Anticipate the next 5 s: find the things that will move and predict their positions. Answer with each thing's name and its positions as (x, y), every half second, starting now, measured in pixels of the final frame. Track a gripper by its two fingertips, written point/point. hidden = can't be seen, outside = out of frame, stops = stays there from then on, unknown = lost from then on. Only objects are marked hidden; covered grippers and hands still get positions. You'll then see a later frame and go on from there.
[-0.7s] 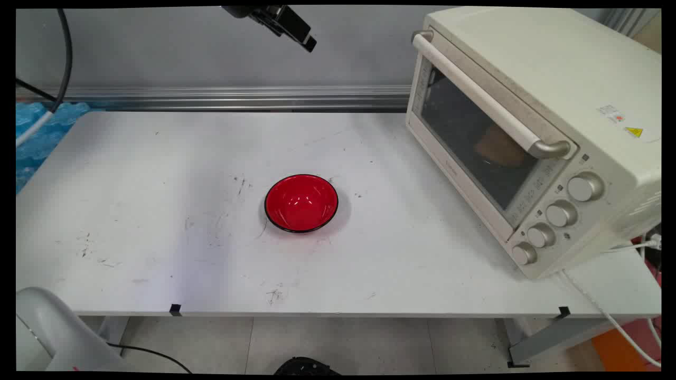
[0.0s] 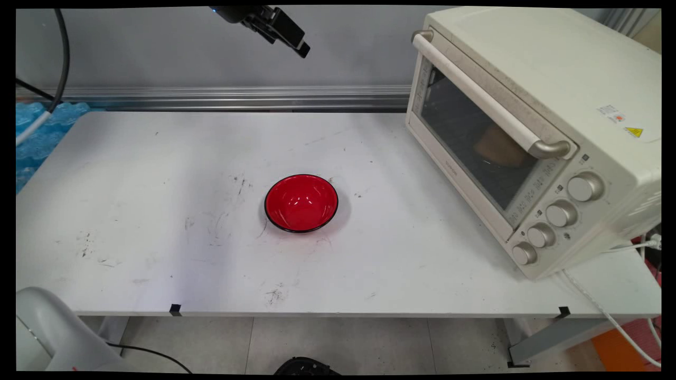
black robot gripper: (304, 54)/(306, 47) (331, 53)/(333, 47) (358, 53)/(359, 47) (389, 52)/(390, 46) (435, 51)/(436, 45) (466, 57)/(464, 51) (472, 63)/(464, 55) (472, 67)/(463, 60) (470, 72)/(462, 65) (460, 80)/(452, 73) (449, 89)/(441, 83)

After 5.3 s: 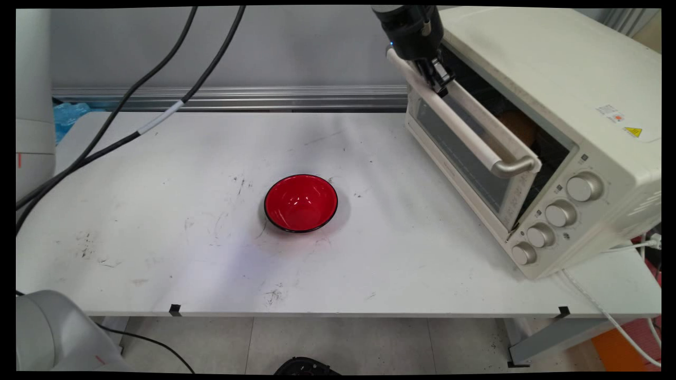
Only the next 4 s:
cream oven door with glass window and handle: (462, 139) (456, 143) (451, 147) (446, 151) (441, 155) (434, 161) (426, 167) (421, 172) (417, 175)
black robot gripper: (444, 94)/(435, 88) (435, 103)/(426, 97) (426, 112)/(417, 106) (417, 121)/(409, 114) (410, 128)/(403, 122) (399, 139)/(391, 132) (386, 150)/(378, 144) (378, 159)/(370, 153) (372, 164)/(364, 158)

